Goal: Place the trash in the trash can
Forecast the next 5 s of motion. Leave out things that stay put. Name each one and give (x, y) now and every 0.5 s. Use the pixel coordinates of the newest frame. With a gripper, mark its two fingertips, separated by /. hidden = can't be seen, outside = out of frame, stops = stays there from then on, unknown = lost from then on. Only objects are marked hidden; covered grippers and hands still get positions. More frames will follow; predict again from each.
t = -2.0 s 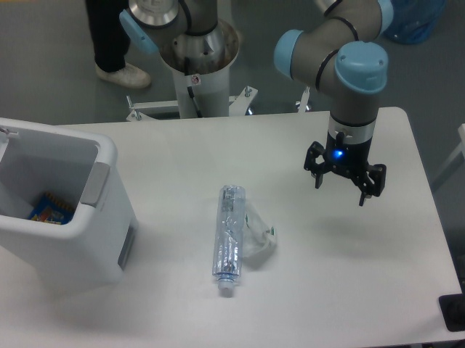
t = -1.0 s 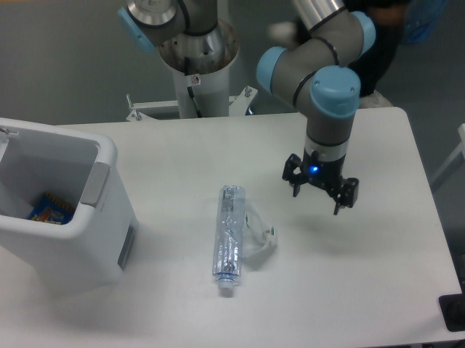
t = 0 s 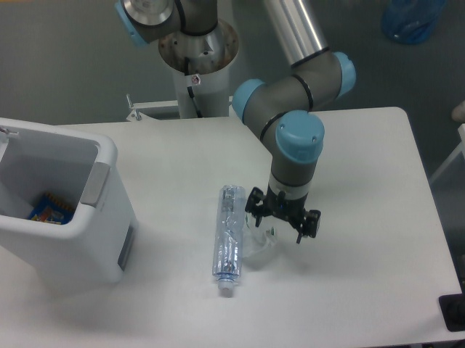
clear plastic bottle: (230, 238) (224, 239) (218, 241) stops
crumpled white plastic wrapper: (257, 235) (255, 237) (253, 240) (254, 242) (262, 242) (227, 228) (131, 208) (36, 189) (70, 210) stops
gripper: (299, 237)/(261, 222) (294, 265)/(255, 252) (272, 260)/(272, 260) (275, 260)/(275, 260) (299, 254)/(299, 254) (268, 237)/(268, 237) (181, 206)/(181, 206) (65, 184)/(50, 176) (77, 192)/(25, 160) (213, 239)/(161, 220) (259, 258)/(214, 248)

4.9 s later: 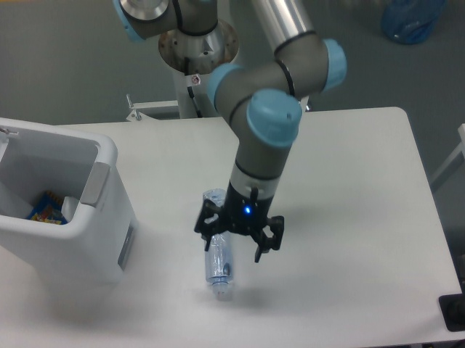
clear plastic bottle: (218, 242) (218, 242) (218, 242) (218, 242) (219, 242) (207, 240) (192, 238) (167, 231) (109, 208) (61, 191) (50, 191)
gripper: (256, 258)/(211, 248) (263, 274)/(220, 267) (258, 292)/(216, 288) (244, 291)/(205, 286) (227, 290)/(215, 289) (221, 288)/(221, 288) (207, 272)/(207, 272) (159, 261)/(159, 261) (87, 225)/(87, 225) (3, 184)/(2, 184) outside

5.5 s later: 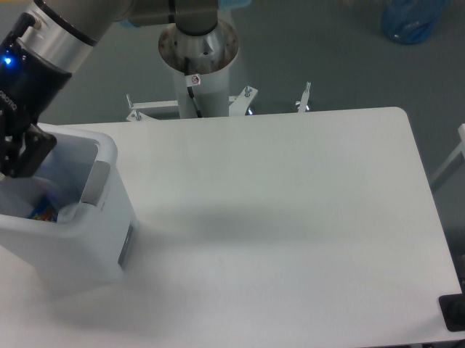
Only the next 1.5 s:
clear plastic bottle: (38, 191) (60, 185) stops
gripper: outside (100, 207)/(41, 169) (308, 221)/(254, 204) (380, 225)/(331, 212)

